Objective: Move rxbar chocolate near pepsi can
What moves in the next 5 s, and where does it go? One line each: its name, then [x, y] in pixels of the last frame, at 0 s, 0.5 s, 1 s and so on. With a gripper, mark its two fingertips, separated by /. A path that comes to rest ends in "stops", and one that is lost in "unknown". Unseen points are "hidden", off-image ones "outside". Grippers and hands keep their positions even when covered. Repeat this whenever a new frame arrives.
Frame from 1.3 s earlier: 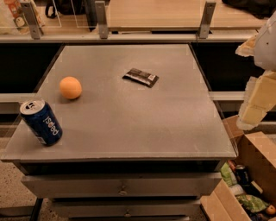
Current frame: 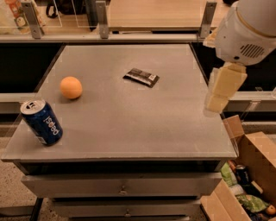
robot gripper: [210, 114]/[204, 44] [187, 102]/[182, 42] [173, 91]/[172, 41] [166, 82]/[169, 40] [159, 80]/[166, 45] [152, 84]/[162, 50] [145, 90]/[156, 58] [140, 95]/[151, 66] [139, 97]/[148, 69] [137, 96]/[146, 71] [136, 91]/[141, 78]

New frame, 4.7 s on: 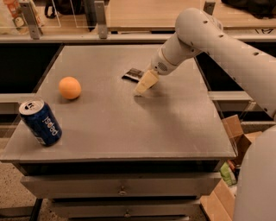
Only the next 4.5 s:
dark chocolate rxbar: [141, 78] [137, 81] [135, 81] [128, 86] [120, 91] [109, 98] [91, 109] [86, 114] [82, 115] [82, 120]
robot gripper: [137, 95]/[144, 73] [136, 91]/[141, 78] [136, 89]/[141, 79] [131, 95]/[135, 82] [126, 100]/[129, 85] [117, 108]/[118, 90] [100, 119]/[99, 98] [94, 124]/[91, 103] [89, 124]/[86, 104] [88, 128]/[84, 103]

